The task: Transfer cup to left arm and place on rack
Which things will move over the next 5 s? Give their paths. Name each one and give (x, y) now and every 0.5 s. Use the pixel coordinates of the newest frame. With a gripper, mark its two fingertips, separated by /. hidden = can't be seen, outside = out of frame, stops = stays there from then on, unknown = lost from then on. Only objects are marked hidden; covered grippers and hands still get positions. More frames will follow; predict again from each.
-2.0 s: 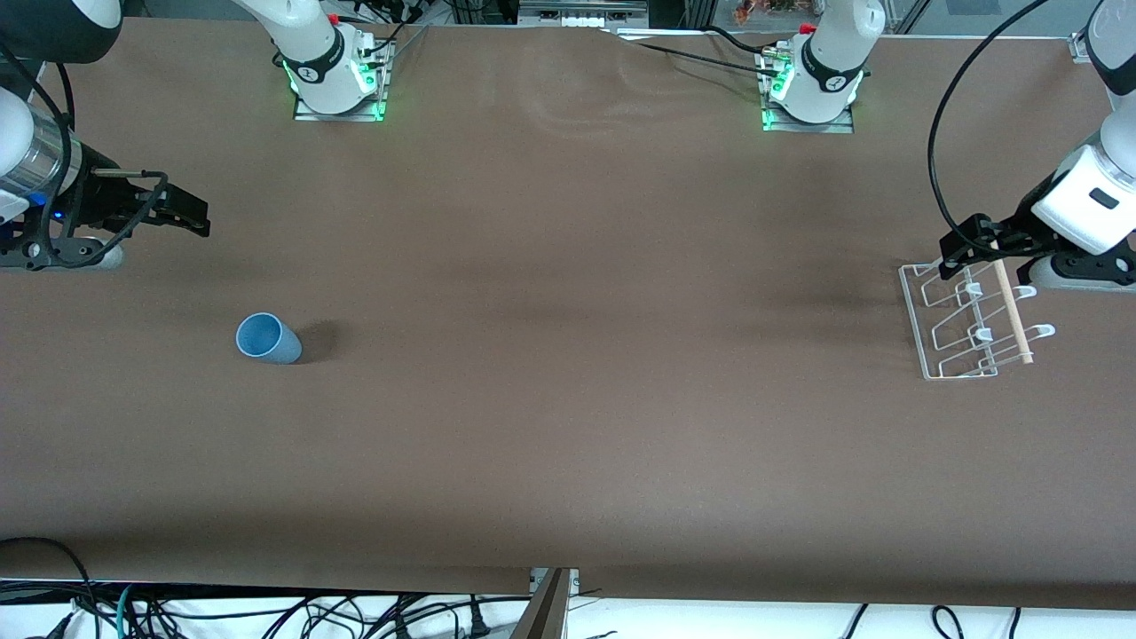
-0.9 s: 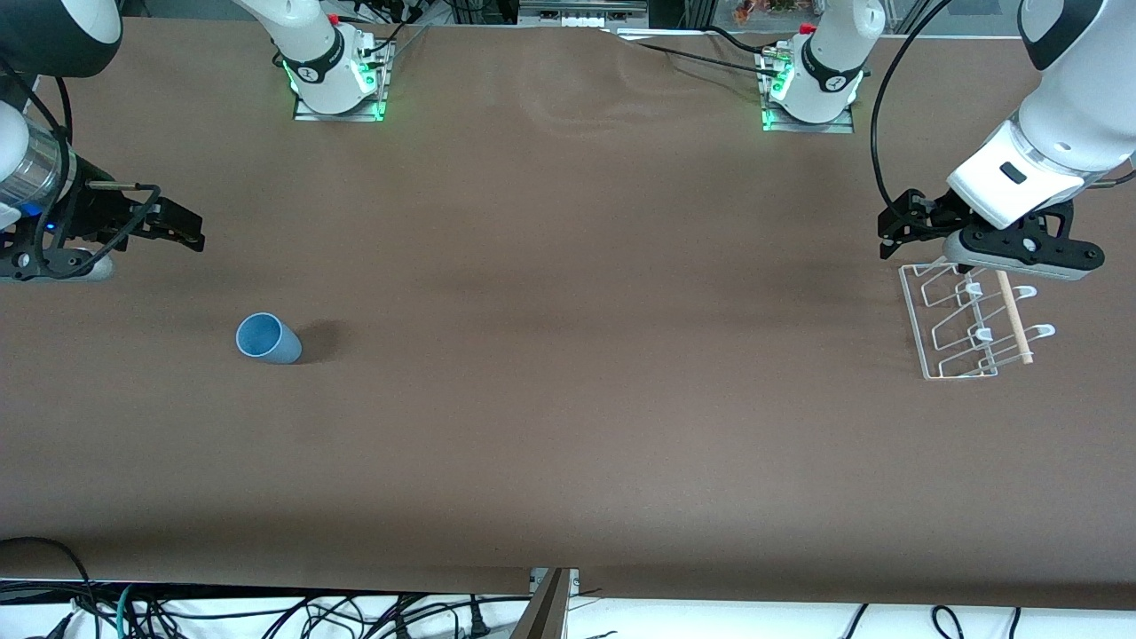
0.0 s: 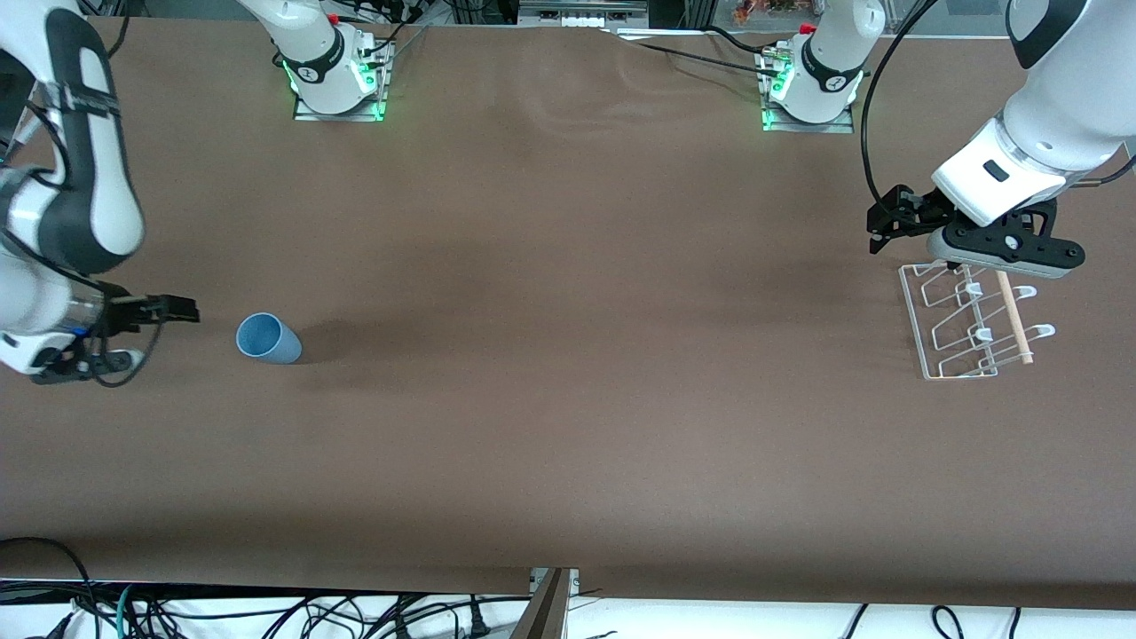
blue plastic cup: (270, 339) (270, 339) (270, 339) (271, 337) (282, 336) (322, 337) (423, 326) (523, 315) (610, 302) (649, 280) (668, 273)
robot's left gripper: (874, 247)/(944, 261) (868, 249)/(938, 264) (864, 248)/(934, 263) (872, 247)/(941, 261) (878, 249)/(947, 261) (872, 250)/(941, 263) (846, 254)/(911, 269) (793, 258)/(836, 296) (760, 265)/(777, 318) (735, 272)/(735, 331) (691, 262)/(682, 319)
robot's right gripper: (137, 324)/(192, 315) (182, 335)/(232, 324) (201, 341)/(248, 330) (248, 337)/(261, 335) (259, 337)/(262, 337) (302, 338)/(304, 339) (418, 330)/(420, 331) (530, 312)/(532, 314) (606, 287)/(608, 289) (646, 262)/(648, 264) (663, 260)/(665, 262)

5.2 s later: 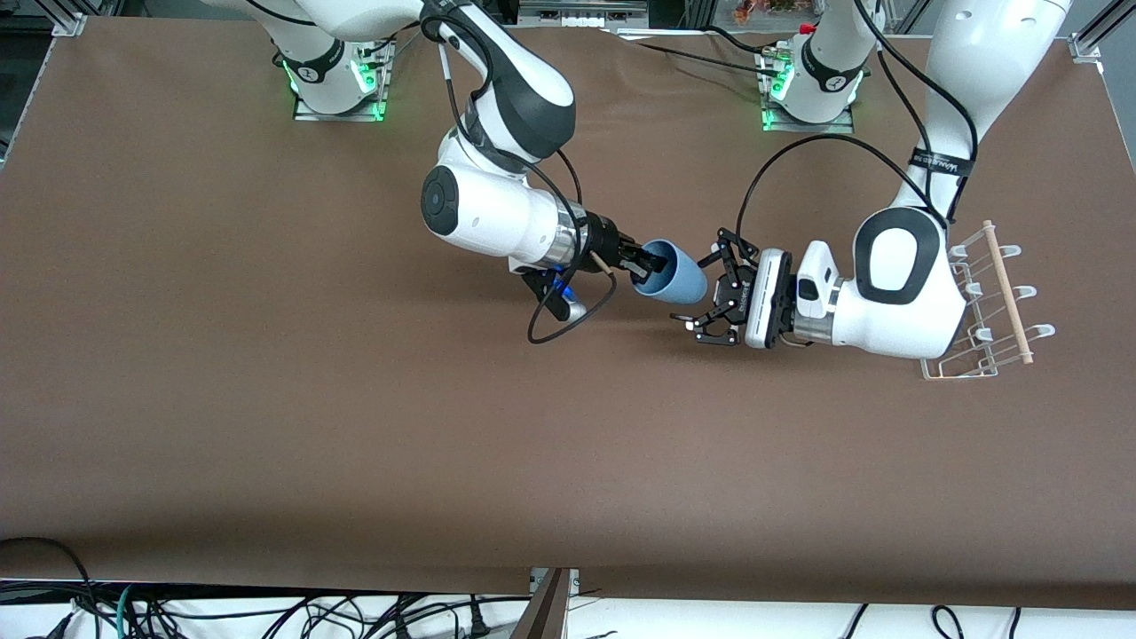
blue plastic cup: (671, 273) (676, 271) (674, 266) (686, 275) (716, 283) (762, 292) (815, 303) (886, 314) (960, 318) (1001, 318) (1008, 319)
robot's left gripper: (682, 257)/(672, 312) (685, 253)/(674, 295) (682, 252)/(671, 294) (691, 259)/(680, 303) (727, 265)/(718, 309) (778, 277)/(772, 320) (834, 287)/(829, 329) (904, 296)/(904, 339) (968, 297)/(981, 338) (1013, 294)/(1030, 333) (1016, 299)/(1031, 336)
robot's right gripper: (660, 263)/(662, 264) (666, 257)/(668, 259) (662, 259)/(668, 264) (612, 258)/(645, 288) (456, 253)/(495, 288) (237, 249)/(279, 277) (156, 250)/(207, 268) (144, 216)/(206, 221) (136, 234)/(202, 231) (140, 235)/(206, 231) (146, 234)/(211, 229)

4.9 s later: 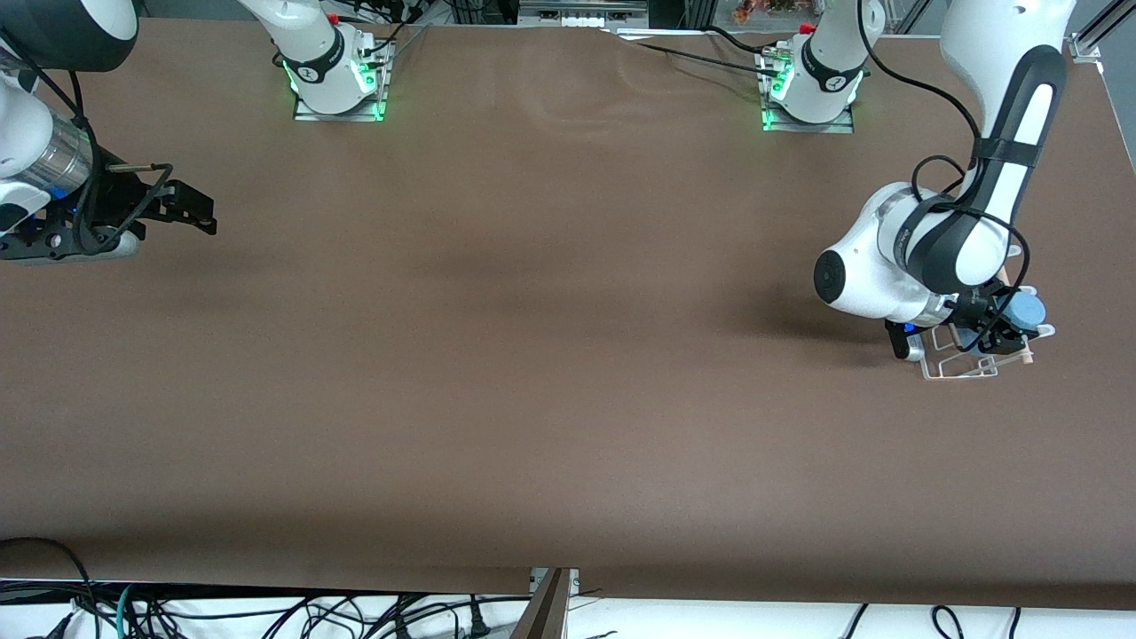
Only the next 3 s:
blue plastic cup: (1008, 318) (1005, 324) (975, 336) (960, 341) stops
robot's left gripper: (1017, 296)/(1033, 333) (1017, 302)/(1030, 339) (1007, 306)/(1019, 344) (1002, 303)/(1018, 351) (954, 297)/(992, 341) (892, 299)/(950, 326) (889, 284)/(958, 297)
robot's right gripper: (145, 234)/(210, 229) (146, 232)/(211, 226) (147, 232)/(214, 225) (143, 234)/(210, 226) (142, 234)/(209, 227) (134, 218)/(201, 212) (128, 218)/(197, 212)

